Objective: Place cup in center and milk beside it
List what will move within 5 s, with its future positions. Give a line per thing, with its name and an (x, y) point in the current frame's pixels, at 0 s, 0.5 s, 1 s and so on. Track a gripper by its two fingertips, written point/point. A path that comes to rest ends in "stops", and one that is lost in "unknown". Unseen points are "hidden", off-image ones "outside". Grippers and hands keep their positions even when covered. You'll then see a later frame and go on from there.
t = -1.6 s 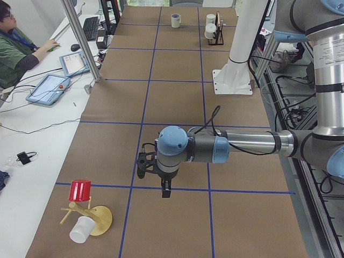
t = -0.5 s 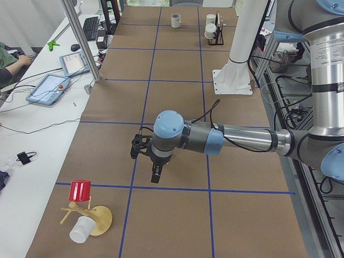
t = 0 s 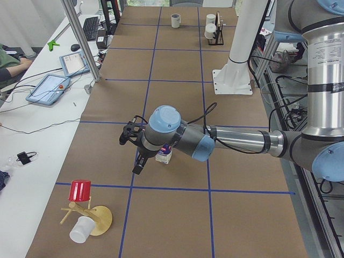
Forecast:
white mug: (176, 21) (176, 21) (176, 21) (176, 21) (173, 23) (167, 29) (160, 34) (163, 46) (169, 60) (176, 74) (175, 75)
robot's right gripper: (174, 0)/outside (175, 4)/(172, 0) (175, 13)/(173, 9) (176, 18)/(174, 13) (173, 19)/(172, 18) (168, 18)/(168, 18) (160, 25)/(160, 24) (158, 44)/(158, 43) (168, 62)/(169, 62) (175, 70)/(176, 69) (175, 71)/(175, 70)

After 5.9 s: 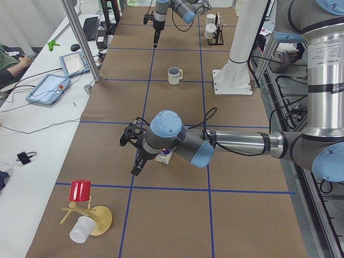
blue and white milk carton: (163, 149) (163, 149) (163, 149) (163, 149) (163, 149) (163, 148) (162, 139) (159, 105) (163, 86) (167, 81) (171, 79)
robot's left gripper: (134, 171)/(144, 153) (135, 143)/(146, 127) (150, 140)/(158, 125) (159, 148)/(166, 133) (162, 148)/(168, 135) (163, 145)/(166, 138) (163, 135)/(166, 128) (158, 104)/(160, 97) (163, 77)/(163, 72) (171, 71)/(171, 66) (172, 73)/(172, 69)
robot's right gripper: (156, 49)/(157, 43) (148, 22)/(147, 17) (159, 8)/(158, 3) (166, 6)/(164, 0) (166, 5)/(164, 0) (166, 5)/(164, 0) (166, 5)/(165, 0) (168, 6)/(166, 1) stops

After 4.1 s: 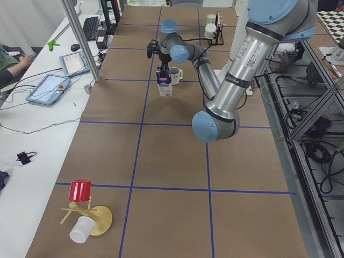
blue and white milk carton: (164, 82) (168, 81) (172, 79) stops
robot's left gripper: (165, 75)/(166, 70) (171, 71)/(172, 67) (172, 73)/(172, 69) (173, 71)/(174, 62) (164, 75)/(169, 66) (144, 102)/(153, 93) (141, 154)/(152, 139) (154, 186)/(162, 166) (156, 192)/(164, 172) (158, 195)/(166, 175) (158, 195)/(166, 175)

